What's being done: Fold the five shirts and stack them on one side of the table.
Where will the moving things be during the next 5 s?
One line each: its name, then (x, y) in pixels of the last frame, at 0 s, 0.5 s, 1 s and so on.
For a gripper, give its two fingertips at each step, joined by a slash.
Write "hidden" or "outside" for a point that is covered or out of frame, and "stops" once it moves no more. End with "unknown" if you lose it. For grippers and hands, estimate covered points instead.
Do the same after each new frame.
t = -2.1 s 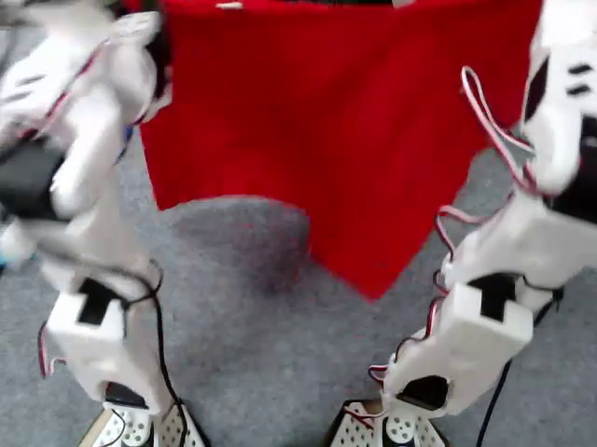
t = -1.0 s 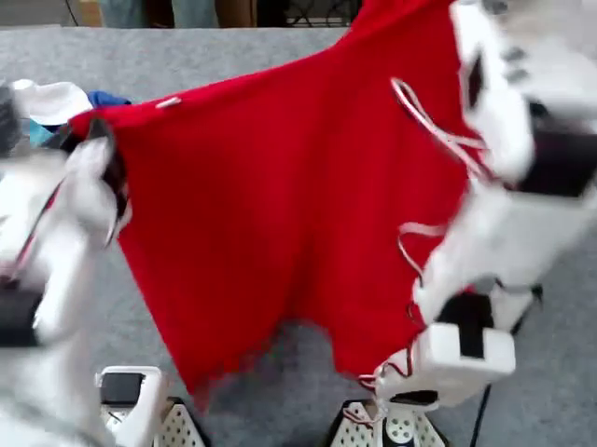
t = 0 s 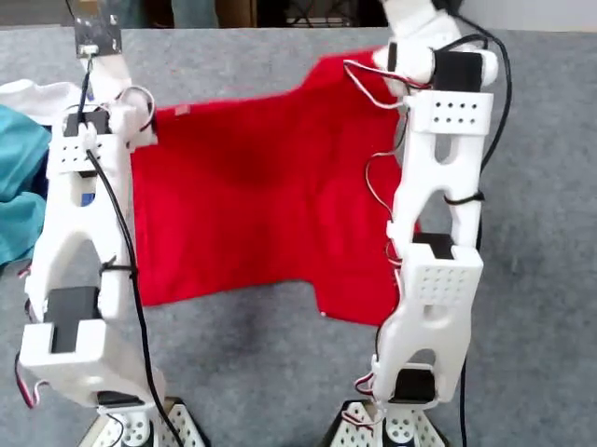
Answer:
red shirt: (285, 189) (290, 218) (293, 227) (291, 232) (289, 237) stops
left gripper: (146, 120)/(139, 122) (165, 213)/(158, 215) (165, 269)/(158, 270) (163, 283)/(155, 285) (161, 290)/(152, 292) (161, 267)/(146, 270) (162, 245)/(141, 248) (161, 240)/(141, 242) (159, 234)/(142, 237) stops
right gripper: (396, 71)/(403, 68) (406, 137)/(413, 133) (416, 194)/(423, 190) (418, 233)/(425, 229) (413, 262)/(421, 257) (383, 249)/(395, 240) (353, 237)/(369, 223) (352, 243)/(369, 229) (351, 249)/(368, 235) (352, 270)/(368, 256) (356, 303)/(370, 291)

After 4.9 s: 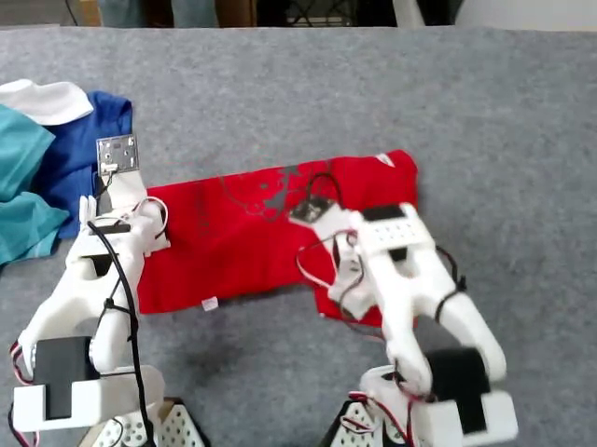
left gripper: (159, 231)/(142, 234) (159, 231)/(142, 234) (159, 231)/(142, 234) (155, 222)/(137, 225) (150, 203)/(132, 207) (149, 203)/(136, 206) (145, 201)/(135, 204) (142, 198)/(131, 201) (130, 188)/(116, 192) (151, 238)/(134, 242) (149, 252)/(130, 256)
right gripper: (355, 305)/(370, 292) (356, 299)/(370, 287) (357, 293)/(370, 281) (370, 271)/(384, 260) (400, 217)/(416, 207) (412, 200)/(425, 192) (409, 178)/(420, 171) (399, 171)/(411, 164) (398, 159)/(411, 151) (397, 202)/(413, 192) (410, 236)/(424, 226)

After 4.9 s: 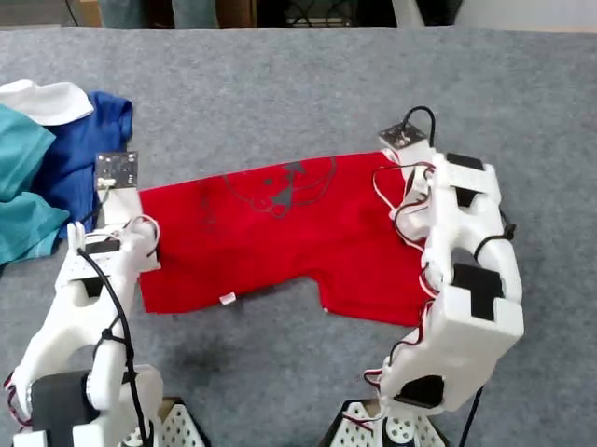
red shirt: (288, 236) (288, 236) (288, 236) (288, 236) (287, 234) (275, 227) stops
left gripper: (153, 253)/(134, 257) (133, 245)/(114, 250) (128, 241)/(110, 247) stops
right gripper: (412, 230)/(426, 221) (401, 258)/(417, 246) (391, 278)/(404, 267) (382, 295)/(390, 287) (375, 291)/(379, 285) (359, 221)/(363, 214) (353, 202)/(359, 193) (347, 208)/(357, 196) (317, 226)/(329, 214) (325, 204)/(338, 193) (385, 213)/(399, 203)

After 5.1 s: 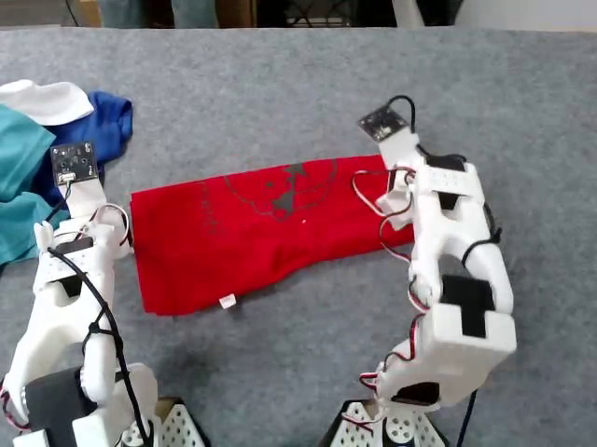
red shirt: (274, 226) (274, 226) (274, 226) (271, 223) (246, 222) (282, 217) (316, 213) (324, 211) stops
left gripper: (128, 238)/(108, 244) (118, 206)/(81, 223) (160, 231)/(118, 241) (157, 227)/(124, 232) (128, 214)/(118, 216) (234, 195)/(225, 195) (342, 187)/(334, 186) (379, 188)/(368, 187) (313, 116)/(286, 114) (180, 159)/(157, 159) (164, 208)/(143, 211)
right gripper: (398, 217)/(412, 208) (409, 189)/(423, 179) (435, 172)/(450, 163) (471, 168)/(486, 159) (498, 161)/(513, 153) (544, 178)/(558, 170) (580, 191)/(593, 184) (580, 191)/(593, 184) (504, 168)/(519, 158) (337, 179)/(351, 171) (299, 196)/(311, 188)

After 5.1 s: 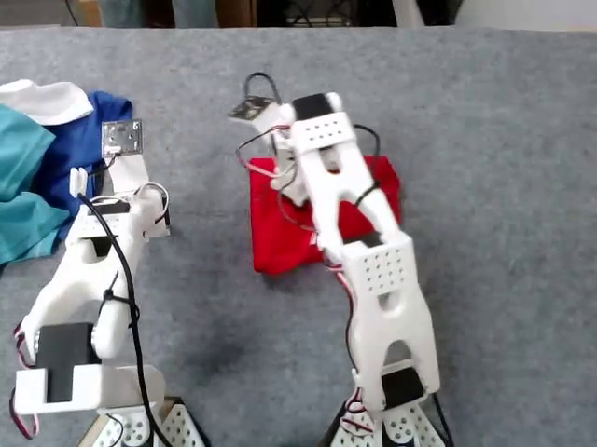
red shirt: (324, 211) (325, 215) (326, 216) (326, 216) (326, 216) (326, 216) (326, 216) (326, 216) (334, 208) (395, 180) (480, 170)
left gripper: (167, 218)/(146, 222) (167, 217)/(146, 220) (167, 216)/(146, 220) (245, 181)/(226, 183) (262, 175)/(246, 176) (217, 170)/(199, 172) (183, 207)/(163, 211) (183, 217)/(163, 221) stops
right gripper: (298, 199)/(310, 192) (356, 222)/(368, 215) (418, 255)/(430, 248) (397, 226)/(410, 219) (404, 252)/(416, 246) (416, 264)/(432, 260) (391, 252)/(459, 248) (355, 246)/(412, 250) (380, 237)/(393, 238) (445, 193)/(454, 195) (531, 177)/(540, 181)

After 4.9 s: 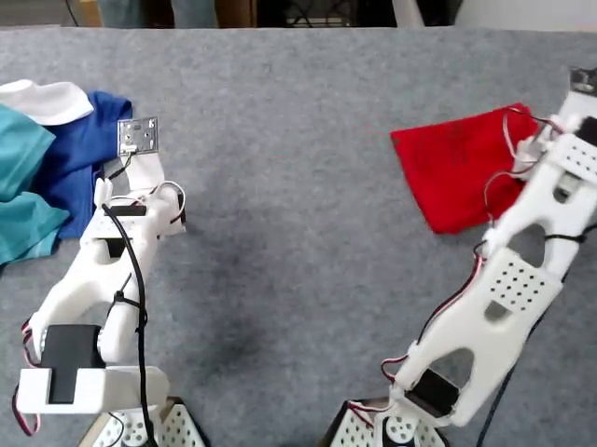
red shirt: (476, 169) (496, 177) (499, 182) stops
teal shirt: (19, 188) (19, 188) (19, 188) (19, 188) (17, 205) (53, 196) (213, 253) (243, 281) (260, 297) (257, 296) (254, 296)
white shirt: (41, 104) (41, 104) (41, 104) (41, 104) (43, 104) (82, 125) (127, 186) (179, 229) (211, 251) (215, 233) (288, 183)
left gripper: (183, 217)/(163, 221) (183, 217)/(163, 221) (58, 168)/(23, 182) (6, 190)/(0, 199) outside (51, 133)/(43, 140) (266, 244)/(258, 239) (177, 242)/(139, 254) (88, 242)/(38, 271) (80, 253)/(31, 283) (119, 261)/(66, 282)
right gripper: (528, 175)/(536, 179) (545, 186)/(553, 190) (541, 161)/(570, 172) (487, 125)/(516, 134) (487, 125)/(516, 134) (487, 125)/(516, 134) (476, 123)/(506, 131) (318, 162)/(349, 155) (205, 199)/(235, 183) (230, 163)/(246, 156) (303, 93)/(312, 89)

